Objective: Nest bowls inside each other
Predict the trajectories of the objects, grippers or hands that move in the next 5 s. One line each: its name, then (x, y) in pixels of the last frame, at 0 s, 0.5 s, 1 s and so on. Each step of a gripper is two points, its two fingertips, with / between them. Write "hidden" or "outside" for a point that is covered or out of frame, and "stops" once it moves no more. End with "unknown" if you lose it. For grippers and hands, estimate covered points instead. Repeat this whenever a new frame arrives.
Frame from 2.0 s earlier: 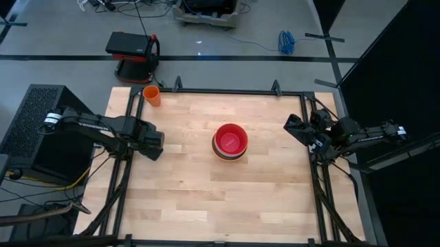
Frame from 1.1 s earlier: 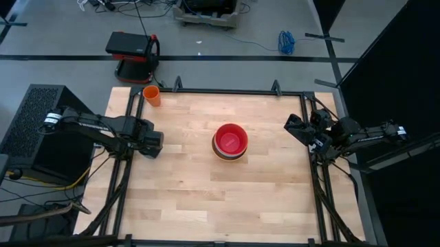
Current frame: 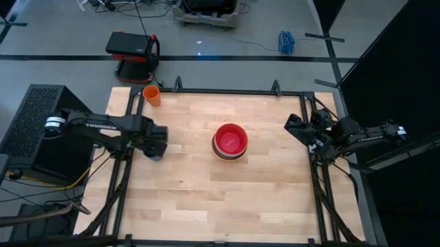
blue cup: (155, 152) (166, 152) (192, 138) (194, 136) (194, 139) (194, 142) stops
robot's left gripper: (144, 148)/(150, 150) (159, 149)/(159, 149) (185, 134)/(185, 134) (186, 130)/(186, 130) (185, 130)/(185, 130) (187, 134)/(187, 134) (192, 136)/(192, 136) (193, 136)/(193, 136) (193, 137)/(193, 137) (193, 135)/(195, 138) (198, 128)/(203, 138)

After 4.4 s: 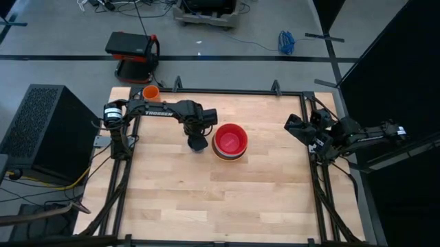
robot's left gripper: (194, 136)/(195, 138) (197, 130)/(202, 138) (190, 114)/(196, 127) (173, 96)/(181, 108) (156, 84)/(167, 95) (152, 91)/(163, 100) (151, 93)/(161, 101) (152, 93)/(161, 100) (152, 96)/(161, 102) (156, 104)/(159, 106) (159, 104)/(159, 104)

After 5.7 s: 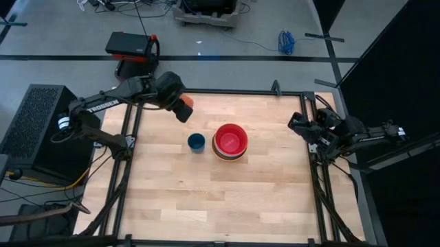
orange cup: (184, 103) (174, 121) (168, 131) hidden hidden hidden (168, 135) (167, 136) hidden hidden hidden
robot's left gripper: (186, 107)/(186, 107) (177, 125)/(177, 125) (169, 138)/(169, 138) (171, 141)/(171, 141) (172, 146)/(172, 146) (181, 141)/(181, 141) (175, 143)/(175, 143) (169, 142)/(169, 142) (171, 146)/(171, 146) stops
robot's right gripper: (296, 127)/(292, 124) (303, 125)/(299, 122) stops

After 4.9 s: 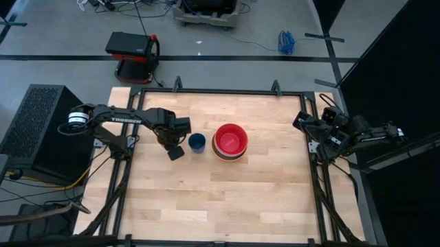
robot's left gripper: (172, 148)/(172, 148) (173, 150)/(173, 150) (172, 148)/(175, 152) (176, 143)/(180, 151) (180, 133)/(185, 142) (194, 103)/(198, 112) (187, 108)/(189, 115) (166, 104)/(166, 106) (157, 109)/(157, 109) (155, 116)/(155, 116) (167, 130)/(167, 130)
robot's right gripper: (306, 126)/(301, 124) (306, 126)/(301, 123) (306, 126)/(301, 123) (306, 126)/(301, 123) (306, 126)/(301, 123) (319, 122)/(314, 119) (318, 125)/(317, 123) (332, 116)/(332, 116) (336, 115)/(336, 115) (322, 125)/(322, 125) (296, 141)/(296, 141)

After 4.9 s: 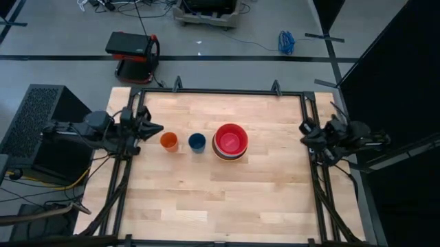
robot's left gripper: (165, 128)/(165, 128) (172, 136)/(172, 136) (175, 140)/(175, 140) stops
robot's right gripper: (300, 138)/(300, 138) (287, 141)/(287, 141) (279, 144)/(279, 144) (275, 148)/(275, 148) stops

